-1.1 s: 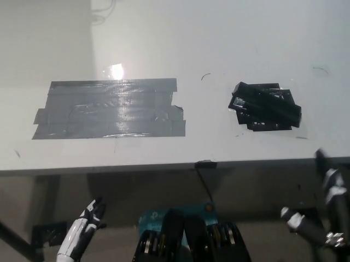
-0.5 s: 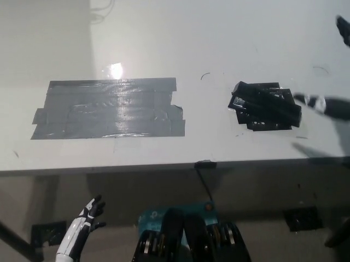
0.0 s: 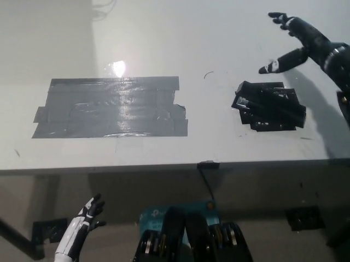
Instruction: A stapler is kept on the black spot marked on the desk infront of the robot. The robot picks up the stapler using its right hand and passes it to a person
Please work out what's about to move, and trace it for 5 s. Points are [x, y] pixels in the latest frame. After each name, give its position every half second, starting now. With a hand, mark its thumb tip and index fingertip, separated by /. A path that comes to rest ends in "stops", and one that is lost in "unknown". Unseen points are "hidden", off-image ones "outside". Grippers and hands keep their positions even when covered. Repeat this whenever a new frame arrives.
black stapler: [267, 104] [267, 104] [267, 104] [267, 104] [265, 94] [273, 87] [281, 75] [267, 41] [234, 5] [199, 24] [197, 45]
left robot hand: [104, 223]/[100, 195] [104, 221]/[100, 193] [106, 221]/[100, 193] [106, 221]/[101, 192] [106, 214]/[101, 188] [106, 215]/[101, 187] [107, 216]/[101, 188] [108, 218]/[101, 188] stops
right robot hand: [260, 71]/[269, 14] [252, 102]/[256, 52] [259, 122]/[256, 77] [253, 122]/[252, 77] [251, 106]/[262, 62] [263, 88]/[279, 59] [276, 53]/[294, 55] [271, 27]/[277, 22] [241, 0]/[250, 0] [197, 22]/[206, 9] [187, 48]/[198, 16]
human hand: outside outside outside outside outside outside [195, 34]/[184, 39] [225, 38]/[218, 64] [229, 47]/[226, 69] [232, 36]/[218, 67] [234, 20]/[207, 56]

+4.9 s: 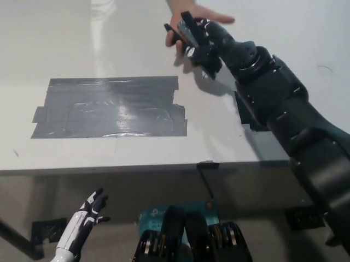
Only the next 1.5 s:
left robot hand: [109, 219]/[102, 189] [111, 216]/[104, 186] [110, 216]/[104, 187] [112, 207]/[107, 180]
right robot hand: [185, 51]/[195, 20] [193, 34]/[211, 0] [214, 52]/[230, 0] [247, 138]/[272, 93]

